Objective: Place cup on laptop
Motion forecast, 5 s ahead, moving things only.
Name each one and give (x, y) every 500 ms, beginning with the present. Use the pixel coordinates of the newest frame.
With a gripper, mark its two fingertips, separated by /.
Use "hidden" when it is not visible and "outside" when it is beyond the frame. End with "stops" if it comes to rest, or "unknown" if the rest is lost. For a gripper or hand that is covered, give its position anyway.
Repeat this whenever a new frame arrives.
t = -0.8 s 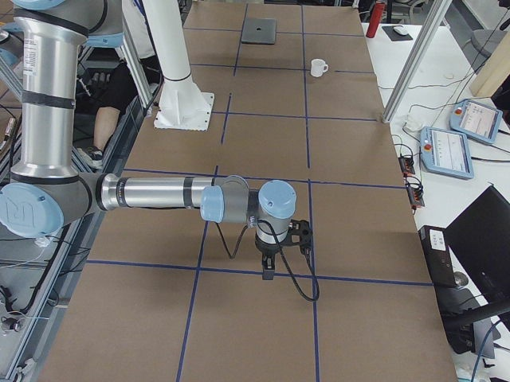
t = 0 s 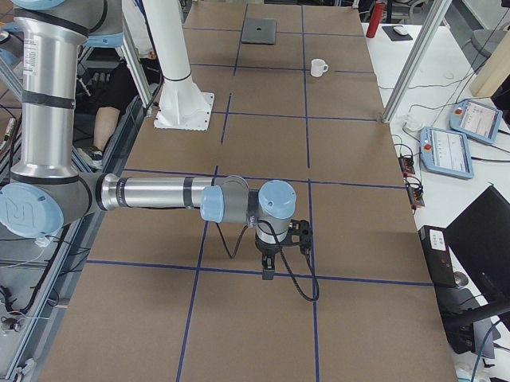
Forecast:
white mug: (318, 68) (318, 68) (318, 68) (318, 68) (318, 68) (318, 68) (318, 59) (317, 45) (315, 31) (297, 12) (281, 3)
robot's left gripper: outside outside/(296, 0) (316, 8)/(314, 15) (329, 38)/(330, 45) (327, 59)/(329, 67) (322, 67)/(323, 76) (322, 72)/(322, 74) (327, 63)/(328, 64) (322, 35)/(322, 36) (303, 10)/(302, 12) (282, 8)/(282, 9)

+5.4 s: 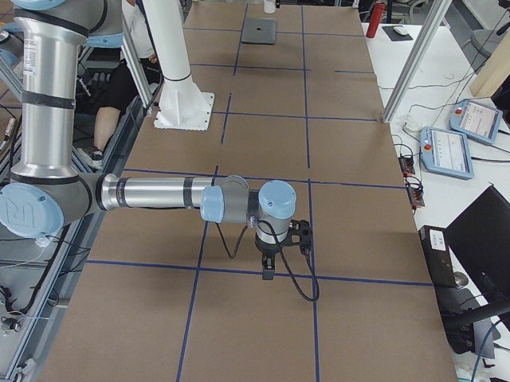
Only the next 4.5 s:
white mug: (270, 5) (267, 15) (262, 20) (261, 22) stops
robot's left gripper: (275, 11)/(275, 12) (273, 19)/(273, 20) (267, 26)/(267, 27) (265, 26)/(265, 28) (266, 22)/(265, 29) (273, 5)/(270, 11) outside stops

